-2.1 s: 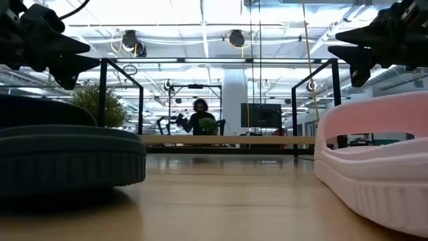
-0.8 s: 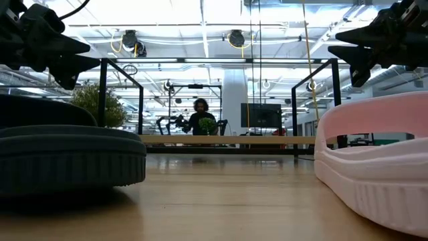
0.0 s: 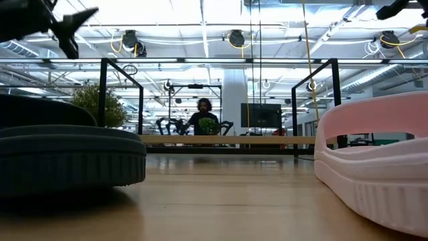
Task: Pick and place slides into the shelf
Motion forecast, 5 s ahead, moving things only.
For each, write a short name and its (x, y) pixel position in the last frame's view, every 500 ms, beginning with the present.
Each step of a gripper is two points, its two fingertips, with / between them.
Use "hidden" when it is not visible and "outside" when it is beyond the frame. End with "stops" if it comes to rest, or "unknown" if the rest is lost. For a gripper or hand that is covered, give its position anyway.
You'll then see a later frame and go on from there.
robot's left gripper: (96, 5)/outside outside outside (5, 14)/outside outside/(1, 16) outside outside outside outside outside outside

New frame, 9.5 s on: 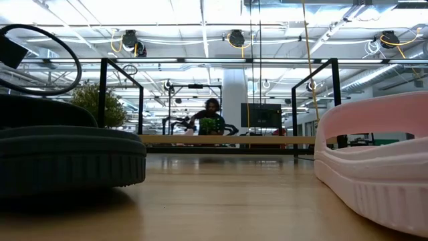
dark grey slide sandal: hidden hidden hidden (3, 79) (19, 55) (75, 41) (140, 31) (168, 37) (172, 55) (165, 69) (156, 82)
robot's left gripper: outside outside outside outside outside outside (158, 9)/(158, 9) (180, 41)/(180, 41) (177, 54)/(177, 54) (166, 70)/(166, 70) (156, 82)/(156, 82)

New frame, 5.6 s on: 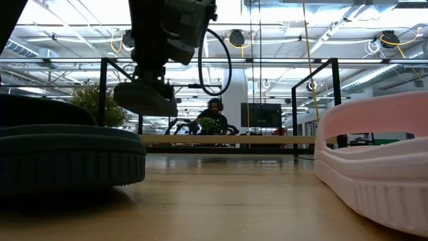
dark grey slide sandal: (146, 98) (144, 108) (144, 114) (145, 117) (143, 118) (144, 119) (142, 120) (140, 121) (138, 122) stops
robot's left gripper: (153, 89)/(153, 89) (153, 97)/(153, 97) (150, 105)/(150, 105) (153, 106)/(153, 106) (152, 106)/(152, 106) (152, 108)/(152, 108) (152, 108)/(152, 108) (145, 113)/(145, 113) (144, 114)/(143, 115) (150, 114)/(149, 119) (150, 113)/(149, 120)

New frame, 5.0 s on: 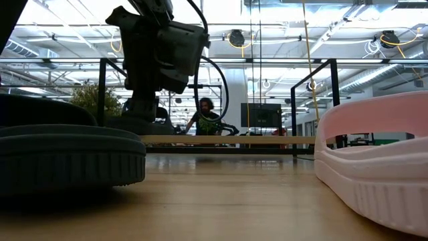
robot's left gripper: (150, 113)/(149, 120) (149, 112)/(147, 121) (151, 112)/(149, 120) (149, 111)/(147, 120) (149, 105)/(148, 113) (149, 95)/(148, 102) (171, 70)/(171, 74) (193, 2)/outside outside outside outside

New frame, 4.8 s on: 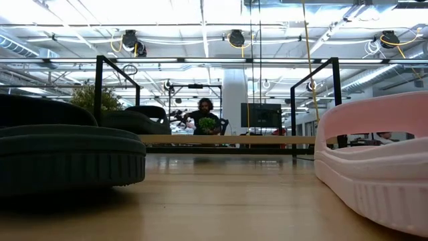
robot's left gripper: outside outside outside outside outside outside outside (31, 16)/outside (37, 13)/outside (48, 24)/(58, 6) (40, 39)/(49, 26)

